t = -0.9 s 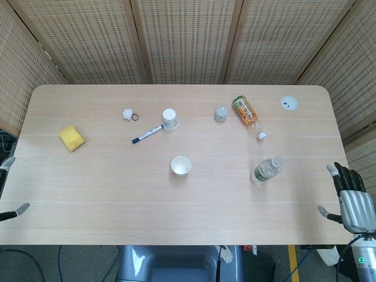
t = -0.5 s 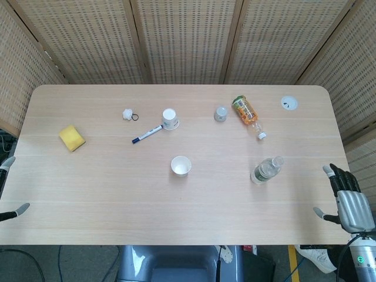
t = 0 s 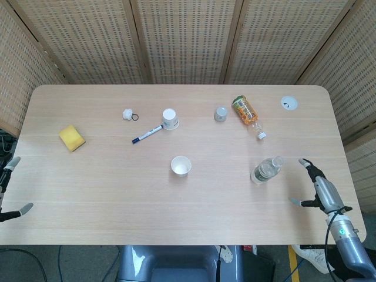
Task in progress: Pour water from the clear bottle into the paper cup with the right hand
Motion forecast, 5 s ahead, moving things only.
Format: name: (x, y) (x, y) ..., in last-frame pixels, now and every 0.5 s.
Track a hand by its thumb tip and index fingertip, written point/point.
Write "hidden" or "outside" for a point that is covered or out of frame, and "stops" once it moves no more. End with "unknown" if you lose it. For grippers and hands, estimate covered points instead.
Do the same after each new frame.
clear plastic water bottle: (266, 170) (266, 170) (265, 170) (263, 171) (261, 169) (251, 159) (234, 151) (229, 149) (222, 150) stops
left robot hand: (32, 204)/(19, 158) (32, 203)/(20, 156) (33, 202)/(20, 155) (32, 201)/(20, 155) (31, 201)/(17, 154) (31, 200)/(17, 154) (30, 199)/(16, 153) (28, 197)/(14, 152) stops
right robot hand: (291, 199)/(300, 160) (273, 184)/(283, 150) (259, 177)/(270, 145) (253, 176)/(264, 145) (250, 172)/(256, 154) (240, 164)/(240, 153) (227, 160)/(224, 143) (224, 157)/(219, 141) (218, 157)/(213, 142) (214, 157)/(209, 141) (214, 156)/(209, 139)

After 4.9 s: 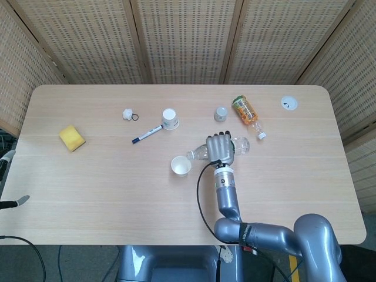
clear plastic water bottle: (221, 150) (222, 149) (224, 148) (223, 148) (217, 149) (213, 151) (217, 155) (220, 156) (222, 158) stops
right robot hand: (214, 156)/(209, 140) (214, 155)/(210, 138) (216, 154)/(212, 137) (216, 154)/(212, 137) (212, 157)/(209, 139) (207, 160)/(208, 143) (206, 157)/(210, 145) (210, 157)/(213, 145) (211, 162)/(216, 140) (214, 165)/(223, 134) (235, 175)/(241, 138)

